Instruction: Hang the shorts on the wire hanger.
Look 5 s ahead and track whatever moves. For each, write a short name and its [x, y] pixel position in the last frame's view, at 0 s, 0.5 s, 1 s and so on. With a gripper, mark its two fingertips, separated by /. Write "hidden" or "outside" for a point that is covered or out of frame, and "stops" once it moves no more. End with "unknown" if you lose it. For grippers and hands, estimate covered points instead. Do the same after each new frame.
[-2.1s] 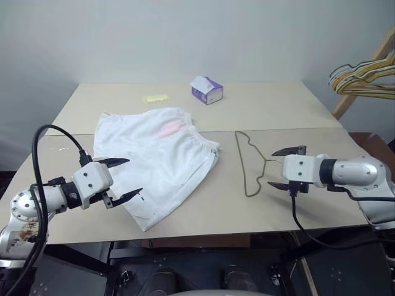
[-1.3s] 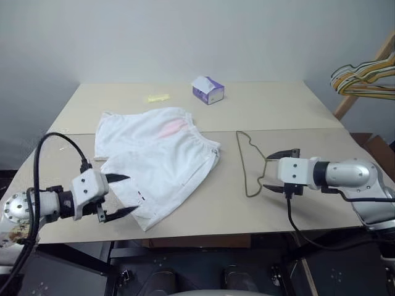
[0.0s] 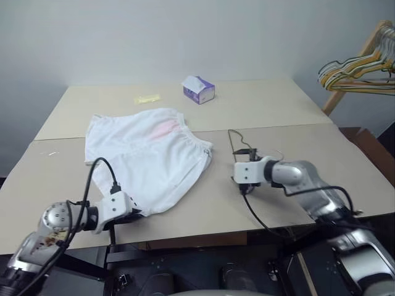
white shorts: [146, 157] [145, 157] [144, 157] [144, 158] [143, 158] [145, 156] [152, 152] [164, 160] [163, 174] [162, 178] [160, 179]
left gripper: [142, 211]/[143, 215] [135, 209]/[136, 214] [132, 210]/[133, 214] [129, 210]/[129, 215] [128, 208]/[128, 213] [127, 205]/[129, 210] [128, 193]/[129, 197] [125, 197]/[125, 201] [119, 209]/[119, 218] [133, 183]/[133, 213] [143, 173]/[146, 206]
right gripper: [232, 153]/[231, 178] [220, 152]/[220, 170] [212, 154]/[213, 164] [206, 155]/[208, 161] [204, 153]/[208, 165] [203, 158]/[204, 161] [212, 162]/[214, 166] [220, 182]/[221, 185] [220, 195]/[223, 194] [222, 173]/[234, 158] [223, 161]/[235, 149]

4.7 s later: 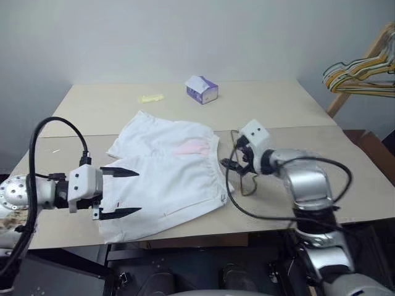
white shorts: [162, 179] [159, 179] [156, 180] [154, 181] stops
green wire hanger: [249, 161] [246, 160] [244, 160] [244, 155] [222, 132] [199, 110] [190, 101] [188, 101] [168, 93] [155, 89] [156, 89]
left gripper: [139, 175]/[142, 208] [145, 171]/[149, 205] [150, 168]/[156, 201] [156, 162]/[165, 194] [168, 139]/[174, 158] [181, 115]/[183, 123] [183, 106]/[184, 109] [179, 107]/[180, 109] [154, 103]/[156, 106] [139, 102]/[140, 105] [141, 102]/[142, 105]
right gripper: [220, 162]/[235, 147] [225, 161]/[235, 151] [229, 160]/[236, 155] [236, 157]/[238, 155] [220, 149]/[223, 147] [204, 142]/[207, 139] [195, 142]/[202, 134] [188, 150]/[204, 130] [203, 168]/[214, 149] [199, 180]/[205, 165] [189, 176]/[193, 168]

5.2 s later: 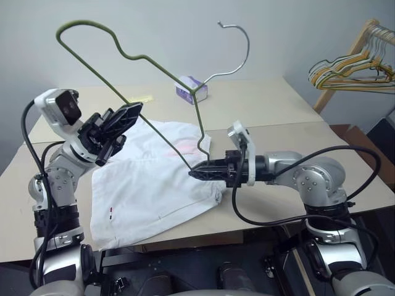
white shorts: [152, 181] [152, 181] [152, 181] [152, 181] [154, 180] [156, 179] [159, 177] [165, 171] [155, 181] [152, 186] [151, 186]
green wire hanger: [156, 89] [180, 76] [212, 97] [242, 155] [242, 166] [234, 160] [225, 150] [220, 132] [189, 136] [175, 142] [170, 147]
left gripper: [141, 102]/[143, 105] [151, 120]/[155, 131] [154, 144]/[163, 160] [159, 155]/[168, 175] [160, 159]/[169, 180] [159, 160]/[169, 181] [160, 162]/[170, 183] [160, 163]/[170, 184] [125, 96]/[141, 120] [144, 122]/[145, 151] [149, 136]/[148, 154]
right gripper: [188, 173]/[191, 170] [193, 162]/[195, 160] [215, 166]/[216, 163] [248, 200]/[249, 197] [249, 206]/[251, 204] [245, 201]/[246, 198] [238, 188]/[240, 185] [233, 171]/[234, 169] [223, 164]/[224, 162] [214, 163]/[215, 161] [212, 165]/[214, 163]

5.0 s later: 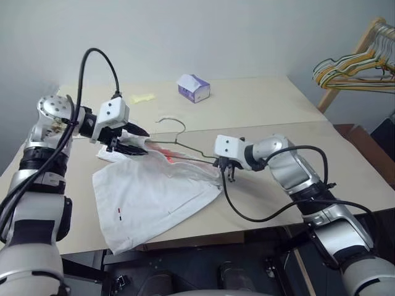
white shorts: [151, 186] [149, 186] [147, 186] [145, 185] [144, 184] [156, 181] [166, 177] [176, 171] [177, 170] [179, 171] [180, 173]
green wire hanger: [170, 147] [168, 141] [166, 132] [165, 126] [164, 126] [162, 132] [164, 131] [167, 127] [166, 126] [168, 128] [168, 129]
left gripper: [149, 136]/[148, 154] [144, 135]/[146, 146] [140, 131]/[143, 136] [139, 128]/[142, 131] [138, 129]/[140, 132] [132, 134]/[135, 137] [134, 133]/[137, 136] [140, 128]/[142, 131] [140, 128]/[142, 130] [140, 129]/[142, 132] [140, 129]/[144, 134]
right gripper: [212, 165]/[214, 163] [218, 161]/[223, 151] [226, 156]/[236, 137] [206, 175]/[218, 162] [204, 173]/[208, 169] [215, 160]/[217, 158] [217, 145]/[219, 143] [215, 127]/[217, 125] [203, 128]/[205, 125] [204, 137]/[206, 130] [203, 140]/[206, 135]

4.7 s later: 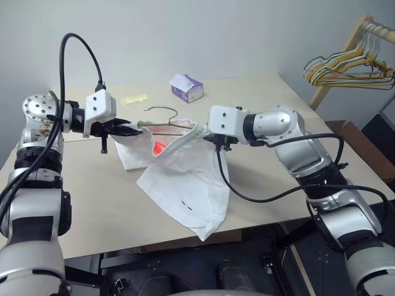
white shorts: [179, 171] [180, 173] [185, 173] [202, 168] [255, 155] [291, 149] [328, 142] [335, 143] [335, 146] [335, 149] [336, 149]
green wire hanger: [168, 128] [169, 129] [182, 126] [225, 118] [309, 112] [346, 104] [384, 97] hidden hidden hidden hidden
left gripper: [140, 130]/[143, 133] [141, 128]/[145, 134] [135, 111]/[144, 126] [131, 86]/[146, 114] [161, 108]/[173, 134] [170, 107]/[184, 133] [179, 106]/[194, 133] [181, 107]/[196, 134] [182, 106]/[197, 135] [183, 105]/[197, 135] [176, 105]/[191, 135]
right gripper: [203, 138]/[207, 131] [203, 142]/[206, 137] [211, 145]/[213, 142] [238, 148]/[239, 145] [290, 146]/[291, 143] [327, 138]/[329, 135] [365, 129]/[367, 126] outside outside outside [355, 65]/[388, 62]

